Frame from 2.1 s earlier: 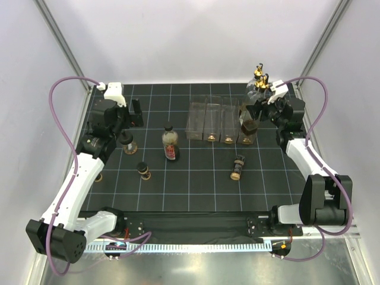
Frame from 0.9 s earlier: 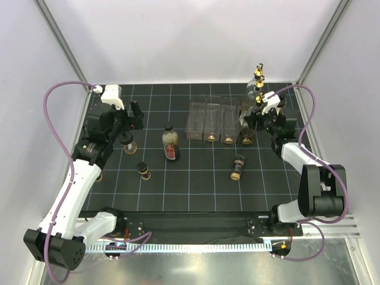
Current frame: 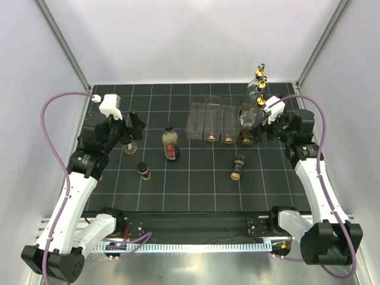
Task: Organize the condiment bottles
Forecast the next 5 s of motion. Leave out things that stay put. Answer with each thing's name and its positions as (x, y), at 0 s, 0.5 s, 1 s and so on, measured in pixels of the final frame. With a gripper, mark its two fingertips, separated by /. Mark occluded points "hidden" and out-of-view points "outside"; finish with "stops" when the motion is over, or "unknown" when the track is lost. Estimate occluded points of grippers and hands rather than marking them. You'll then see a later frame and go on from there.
white powder jar with black lid: (277, 107) (277, 107) (277, 107) (277, 107) (277, 107) (277, 107) (285, 117) (284, 137) (272, 153) (247, 155) (228, 151)
robot's left gripper: (121, 123)/(143, 124) (121, 136)/(143, 137) (120, 138)/(141, 139) (119, 138)/(141, 139) (119, 138)/(141, 139) (120, 138)/(141, 139) (119, 138)/(141, 139) (122, 135)/(144, 138) (118, 118)/(142, 123) (137, 117)/(156, 124) (176, 132)/(193, 145)
robot's right gripper: (250, 130)/(268, 116) (274, 132)/(296, 123) (279, 127)/(297, 125) (281, 104)/(299, 104) (271, 98)/(290, 98) (275, 101)/(286, 102) (277, 111)/(289, 111) (283, 129)/(295, 127) (273, 147)/(285, 141) (240, 158)/(247, 149) (225, 144)/(233, 137)

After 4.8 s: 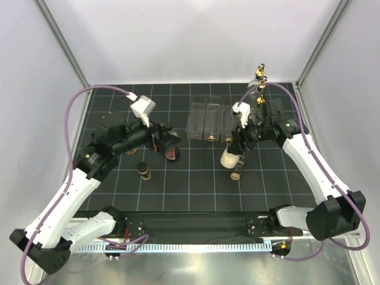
white powder jar with black lid: (232, 154) (225, 149) (221, 150) (219, 150) (217, 149) (215, 143) (208, 125) (201, 106) (194, 84) (196, 87) (199, 91)
robot's left gripper: (163, 127)/(180, 138) (189, 137)/(206, 152) (200, 139)/(217, 154) (208, 140)/(223, 155) (212, 143)/(222, 153) (209, 143)/(219, 153) (201, 134)/(212, 143) (198, 102)/(209, 107) (191, 84)/(201, 88) (195, 87)/(203, 92) (197, 90)/(204, 95)
robot's right gripper: (229, 150)/(235, 142) (222, 143)/(229, 137) (216, 142)/(224, 138) (214, 141)/(221, 137) (213, 140)/(220, 137) (217, 141)/(228, 132) (236, 141)/(248, 126) (246, 148)/(260, 132) (258, 142)/(275, 131) (265, 139)/(281, 132) (267, 139)/(284, 132)

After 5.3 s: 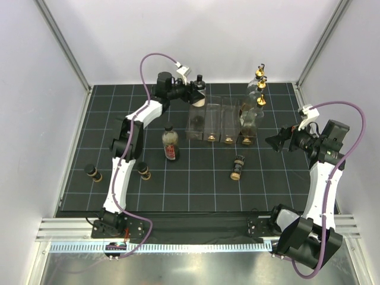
white powder jar with black lid: (199, 93) (198, 96) (197, 98) (197, 104) stops
robot's left gripper: (197, 91)/(204, 96) (196, 94)/(203, 98) (196, 96)/(202, 100) (194, 99)/(203, 104) (190, 85)/(201, 92) (174, 71)/(190, 79) (146, 69)/(167, 73) (122, 106)/(144, 105) (110, 142)/(133, 137) (118, 148)/(137, 140) (119, 144)/(135, 136)
robot's right gripper: (267, 139)/(284, 132) (268, 138)/(284, 133) (269, 138)/(285, 133) (270, 138)/(286, 133) (270, 138)/(286, 132) (269, 140)/(285, 133) (268, 141)/(283, 135) (260, 143)/(275, 135) (253, 143)/(269, 134) stops

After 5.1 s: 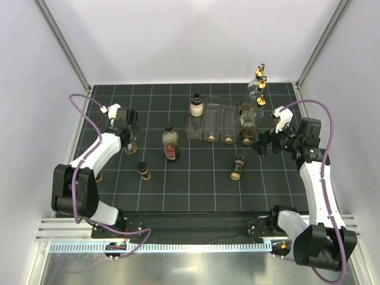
brown spice jar with black lid: (128, 143) (128, 143) (136, 130) (145, 118) (155, 114) (165, 112) (174, 112) (183, 112) (190, 113) (193, 114) (194, 116)
robot's left gripper: (118, 143)/(135, 134) (119, 139)/(130, 133) (128, 123)/(140, 120) (138, 108)/(149, 108) (148, 105)/(160, 106) (160, 103)/(170, 105) (169, 103)/(180, 105) (179, 102)/(189, 104) (188, 103)/(198, 106) stops

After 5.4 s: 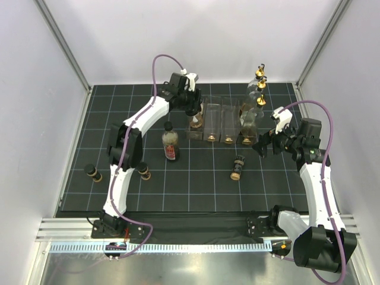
robot's left gripper: (191, 108)/(201, 110) (191, 110)/(202, 112) (190, 107)/(204, 110) (187, 87)/(205, 93) (164, 80)/(184, 86) (125, 97)/(149, 100) (113, 123)/(137, 125) (107, 128)/(132, 128) stops
robot's right gripper: (253, 146)/(270, 136) (253, 146)/(270, 136) (253, 146)/(270, 136) (254, 146)/(271, 135) (253, 153)/(267, 137) (249, 172)/(252, 150) (239, 179)/(242, 159) (235, 176)/(246, 162) (231, 172)/(243, 163) (227, 163)/(235, 156) (226, 165)/(233, 159)

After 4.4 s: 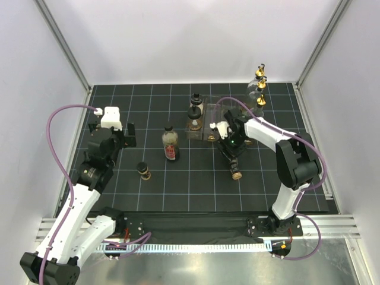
small black-labeled spice bottle: (234, 167) (236, 168) (237, 169) (236, 169) (229, 156) (223, 140) (217, 125) (215, 110) (213, 97) (215, 98) (215, 100)
robot's right gripper: (228, 164)/(236, 157) (226, 165)/(233, 159) (228, 168)/(235, 160) (228, 169)/(233, 163) (219, 151)/(223, 144) (212, 136)/(216, 129) (207, 119)/(211, 111) (206, 102)/(211, 94) (207, 86)/(213, 80) (209, 90)/(215, 85) (209, 92)/(215, 87)

